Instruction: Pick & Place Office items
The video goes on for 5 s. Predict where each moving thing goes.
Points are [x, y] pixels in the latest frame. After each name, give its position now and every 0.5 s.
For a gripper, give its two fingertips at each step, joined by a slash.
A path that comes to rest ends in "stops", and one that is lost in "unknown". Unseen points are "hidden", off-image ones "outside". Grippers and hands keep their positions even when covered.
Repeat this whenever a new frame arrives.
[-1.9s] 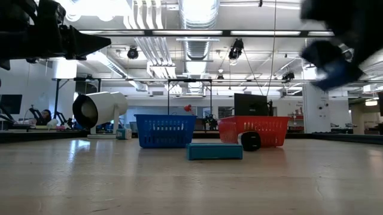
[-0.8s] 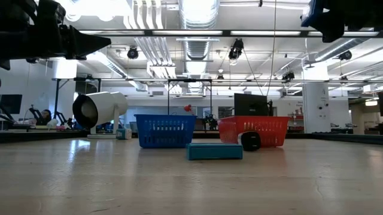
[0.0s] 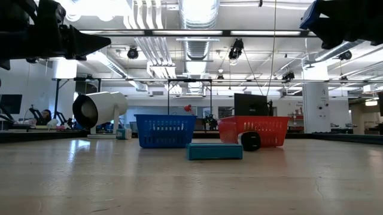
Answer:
small blue box: [310, 15] [309, 17] [301, 20] [285, 20] hidden hidden hidden hidden hidden hidden hidden
robot's right gripper: [314, 8]/[303, 19] [313, 10]/[301, 22] [305, 10]/[296, 22] [280, 12]/[274, 22] [223, 37]/[227, 40] [170, 88]/[175, 86] [161, 119]/[166, 113] [163, 103]/[170, 98] [193, 22]/[193, 31] [253, 42]/[253, 45] [249, 51]/[249, 51]

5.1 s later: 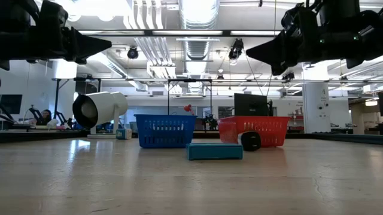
robot's left gripper: [111, 44]/[111, 44] [108, 27]/[108, 27] [110, 37]/[110, 37] [110, 41]/[110, 41] [110, 40]/[110, 40] [111, 45]/[111, 44] [111, 45]/[111, 45] [111, 47]/[111, 47] [111, 49]/[111, 48] [111, 51]/[111, 51] [111, 56]/[111, 56]
robot's right gripper: [247, 53]/[247, 53] [235, 72]/[235, 72] [238, 46]/[238, 46] [240, 47]/[240, 47] [253, 32]/[253, 32] [274, 29]/[274, 29] [275, 38]/[275, 38] [270, 61]/[270, 61] [269, 66]/[269, 66] [254, 81]/[254, 81] [250, 105]/[242, 105]

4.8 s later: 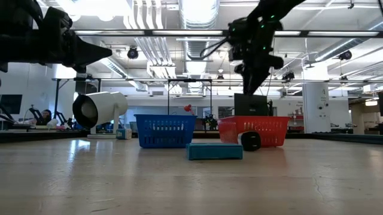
small pink bottle: hidden hidden hidden hidden hidden hidden [262, 7] [284, 31] [283, 37] [283, 41] [282, 44]
robot's right gripper: [250, 93]/[246, 94] [247, 118]/[237, 118] [252, 133]/[244, 133] [250, 133]/[243, 133] [250, 136]/[246, 136] [239, 91]/[237, 92] [262, 7]/[258, 13] [281, 32]/[278, 37] [281, 42]/[278, 46] [281, 43]/[278, 47] [281, 46]/[278, 50]

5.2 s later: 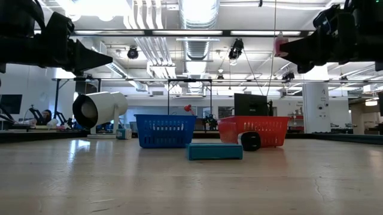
small pink bottle: [281, 46] [277, 51] [265, 67] [254, 82] hidden hidden hidden hidden hidden hidden hidden
robot's right gripper: [280, 48]/[276, 52] [275, 53]/[273, 57] [270, 58]/[268, 62] [251, 90]/[250, 92] [237, 126]/[237, 126] [236, 127]/[236, 128] [237, 127]/[236, 127] [241, 121]/[240, 123] [241, 98]/[241, 101] [277, 29]/[272, 38] [292, 22]/[289, 25]

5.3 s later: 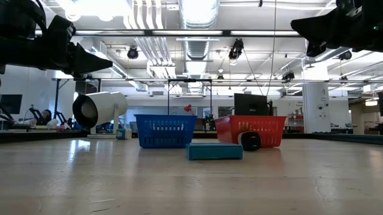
robot's left gripper: [112, 65]/[112, 64] [112, 64]/[112, 64] [112, 64]/[112, 64] [112, 65]/[112, 65] [112, 64]/[112, 64] [112, 64]/[112, 64] [111, 62]/[111, 62] [112, 56]/[112, 56] [112, 52]/[112, 52] [112, 52]/[112, 52] [110, 39]/[110, 39]

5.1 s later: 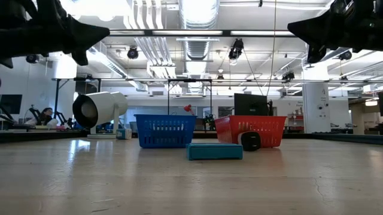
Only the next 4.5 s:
robot's left gripper: [109, 32]/[109, 32] [100, 2]/[100, 2] [109, 17]/[109, 17] [114, 27]/[114, 26] [114, 27]/[114, 26] [114, 26]/[113, 26] [118, 39]/[118, 38] [121, 64]/[121, 64] [127, 85]/[127, 85] [122, 107]/[124, 108]
robot's right gripper: [288, 27]/[288, 27] [282, 37]/[282, 37] [278, 41]/[278, 41] [276, 42]/[276, 42] [276, 42]/[276, 42] [276, 42]/[276, 42] [275, 39]/[275, 39] [275, 39]/[275, 39] [275, 39]/[275, 39] [275, 42]/[275, 42]

